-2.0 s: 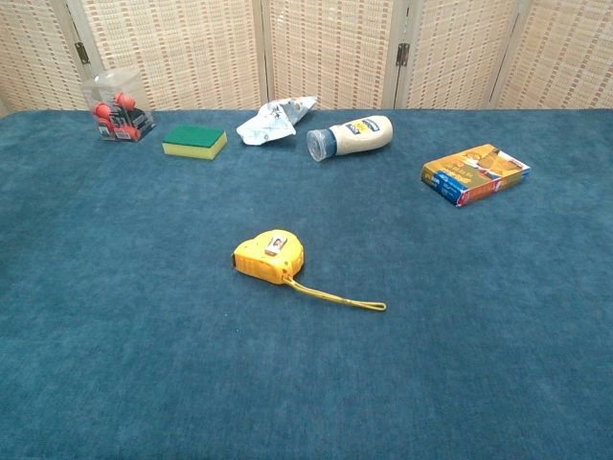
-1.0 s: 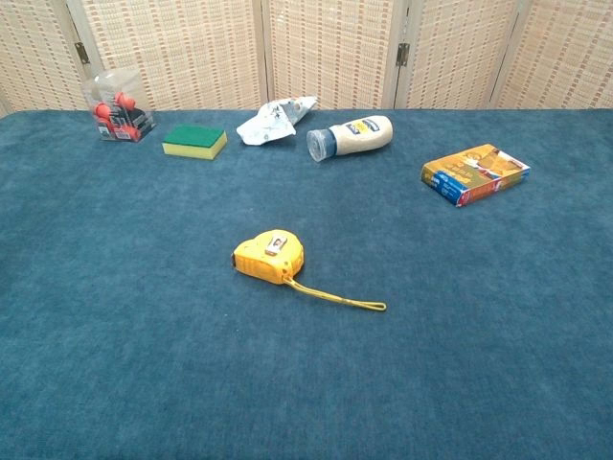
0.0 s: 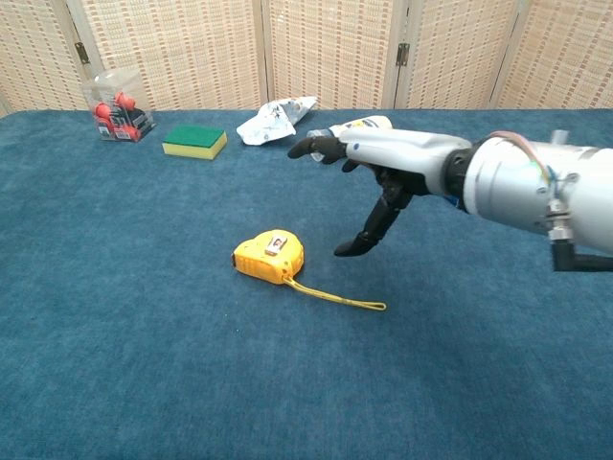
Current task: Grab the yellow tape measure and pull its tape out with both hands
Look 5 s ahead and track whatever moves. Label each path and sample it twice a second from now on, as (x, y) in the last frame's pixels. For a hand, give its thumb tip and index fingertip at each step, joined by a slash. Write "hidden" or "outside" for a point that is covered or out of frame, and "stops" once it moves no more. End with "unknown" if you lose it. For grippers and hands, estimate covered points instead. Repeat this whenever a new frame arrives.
yellow tape measure: (271, 258) (271, 258) (274, 254) (280, 251) (282, 250) (282, 250) (279, 245) (301, 209) (318, 163) (294, 152) (281, 153)
left robot hand: outside outside outside outside outside outside outside outside (56, 142)/(66, 64) (167, 157)/(173, 82) (216, 165)/(213, 95)
right robot hand: (337, 252)/(290, 154) (276, 271)/(240, 182) (272, 269)/(244, 188) (296, 269)/(263, 192) (293, 272)/(265, 215) (289, 273)/(264, 223) (288, 266)/(263, 221) (306, 233)/(288, 186) (322, 185)/(310, 137) (296, 173)/(290, 126) (281, 173)/(278, 127)

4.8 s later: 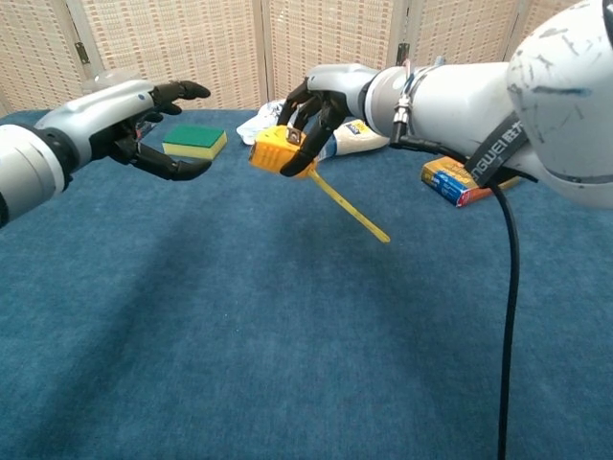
yellow tape measure: (283, 151) (278, 156) (274, 161) (273, 163) (274, 164) (275, 163) (277, 161) (282, 157) (285, 155) (294, 154) (322, 144)
left robot hand: (209, 164)/(208, 93) (227, 165)/(222, 98) (243, 167)/(234, 103) (249, 167)/(239, 104) (247, 166)/(236, 105) (240, 163)/(229, 105) (227, 156)/(222, 109) (212, 148)/(221, 126) (211, 139)/(221, 148) (202, 133)/(210, 154) (171, 129)/(181, 148)
right robot hand: (284, 172)/(281, 126) (277, 176)/(274, 130) (272, 181)/(269, 135) (271, 184)/(267, 138) (272, 185)/(268, 139) (274, 184)/(270, 138) (277, 181)/(273, 136) (283, 176)/(278, 132) (287, 175)/(282, 131) (297, 174)/(291, 130) (325, 164)/(315, 120)

